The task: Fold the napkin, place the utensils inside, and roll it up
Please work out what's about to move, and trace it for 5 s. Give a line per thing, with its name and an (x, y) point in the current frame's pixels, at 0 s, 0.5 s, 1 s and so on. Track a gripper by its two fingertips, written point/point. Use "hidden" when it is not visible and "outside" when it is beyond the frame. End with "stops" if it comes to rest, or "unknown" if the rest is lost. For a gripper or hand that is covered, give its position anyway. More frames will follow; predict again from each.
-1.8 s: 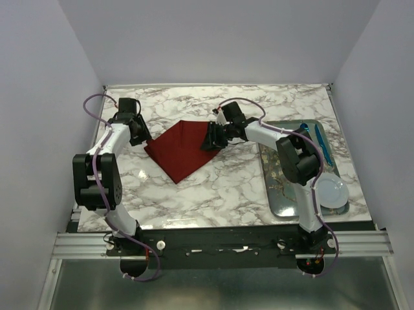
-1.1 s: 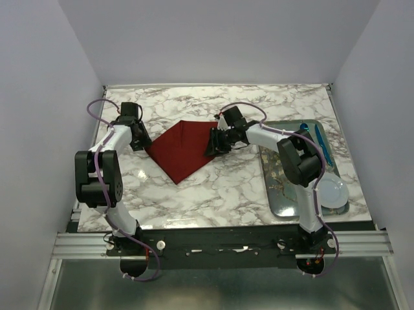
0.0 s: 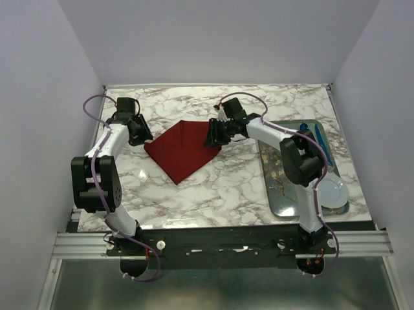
robot's left gripper: (144, 142)/(151, 139) (137, 138)/(147, 130) (120, 151)/(127, 140) (123, 164)/(128, 152) (123, 164)/(128, 152) (124, 165)/(129, 153) (129, 169)/(137, 153) (140, 171)/(148, 154) (154, 165)/(161, 150) (158, 160)/(160, 156) (159, 159)/(159, 159)
robot's right gripper: (204, 146)/(210, 147) (205, 146)/(216, 145) (167, 165)/(178, 153) (163, 172)/(172, 159) (162, 174)/(170, 161) (162, 171)/(168, 163) (166, 166)/(167, 165) (169, 166)/(169, 166) (171, 167)/(171, 167) (171, 167)/(171, 167) (168, 171)/(174, 166)

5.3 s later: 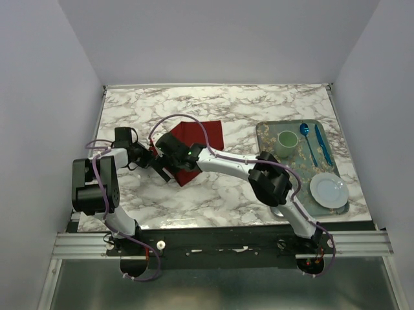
robot's left gripper: (159, 159)/(159, 159) (159, 161)/(159, 161) (159, 161)/(159, 161) (158, 161)/(158, 161) (159, 160)/(159, 160) (163, 156)/(163, 156) (165, 156)/(165, 156) (157, 158)/(164, 152) (142, 160)/(152, 149) (147, 171)/(155, 159) (150, 163)/(157, 151)
robot's right gripper: (163, 175)/(176, 160) (167, 171)/(176, 159) (170, 176)/(178, 166) (175, 172)/(175, 172) (178, 172)/(178, 172) (181, 173)/(181, 173) (182, 172)/(182, 172) (180, 177)/(187, 172) (175, 172)/(188, 158) (170, 178)/(181, 163) (176, 181)/(187, 167)

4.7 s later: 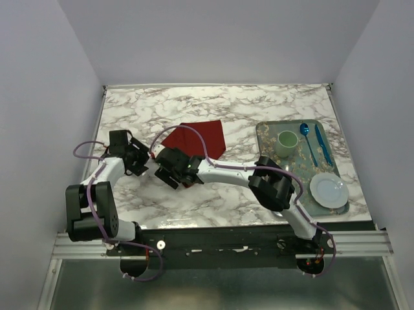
dark red napkin: (191, 149) (191, 149) (192, 149) (195, 149) (196, 147) (197, 145) (198, 145) (199, 145) (199, 145) (200, 144) (203, 143)
robot's left gripper: (147, 167)/(156, 154) (150, 160)/(157, 150) (151, 156)/(154, 151) (154, 148)/(154, 148) (157, 147)/(160, 144) (158, 153)/(170, 144) (170, 164)/(179, 154) (178, 155)/(181, 152) (181, 155)/(183, 153) stops
robot's right gripper: (173, 179)/(184, 165) (177, 182)/(187, 168) (184, 179)/(188, 174) (185, 177)/(185, 177) (192, 173)/(192, 173) (192, 173)/(192, 173) (193, 173)/(193, 173) (193, 173)/(193, 173) (193, 173)/(193, 173) (196, 165)/(205, 162) (186, 168)/(189, 166)

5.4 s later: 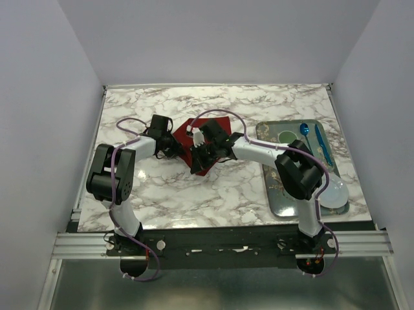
robot's right gripper: (191, 173)/(192, 173) (199, 168)/(199, 168) (201, 167)/(201, 167) (199, 165)/(200, 164) (187, 159)/(187, 159) (188, 160)/(188, 160) (193, 156)/(193, 156) (190, 156)/(192, 155) (187, 162)/(195, 154) (185, 165)/(192, 157) (186, 166)/(193, 159)

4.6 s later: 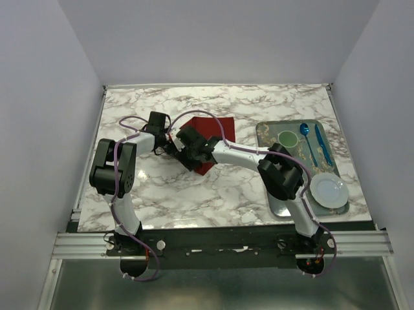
dark red napkin: (206, 142) (206, 142) (206, 142) (203, 143) (198, 146) (196, 148) (196, 149) stops
robot's left gripper: (186, 150)/(186, 150) (185, 150)/(185, 150) (185, 150)/(185, 150) (177, 152)/(181, 148) (162, 158)/(171, 151) (164, 155)/(164, 155) (167, 148)/(167, 148) (168, 145)/(168, 145) (166, 137)/(166, 137) (170, 141)/(170, 141) (158, 141)/(168, 133)
robot's right gripper: (186, 166)/(192, 158) (187, 165)/(194, 158) (190, 161)/(193, 159) (186, 164)/(186, 163) (184, 165)/(185, 165) stops

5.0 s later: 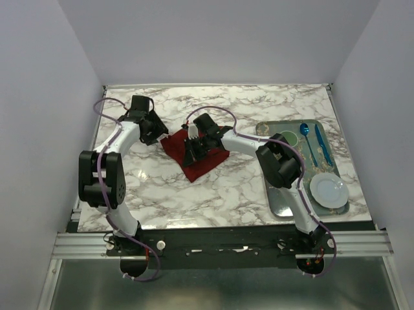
dark red napkin: (196, 151) (196, 151) (196, 151) (197, 151) (200, 153) (204, 157) (206, 159) stops
robot's left gripper: (157, 141)/(167, 133) (166, 169)/(173, 161) (173, 158)/(178, 151) (176, 156)/(176, 156) (179, 164)/(179, 164) (180, 171)/(180, 171) (180, 172)/(180, 172) (180, 173)/(180, 173) (170, 164)/(182, 153) (172, 166)/(184, 158) (176, 181)/(185, 169)
robot's right gripper: (184, 166)/(185, 166) (184, 166)/(185, 166) (184, 167)/(185, 166) (185, 167)/(185, 166) (189, 173)/(195, 169) (190, 180)/(199, 170) (183, 181)/(191, 171) (186, 176)/(187, 176) (186, 176)/(186, 176) (191, 178)/(191, 178) (192, 179)/(192, 179)

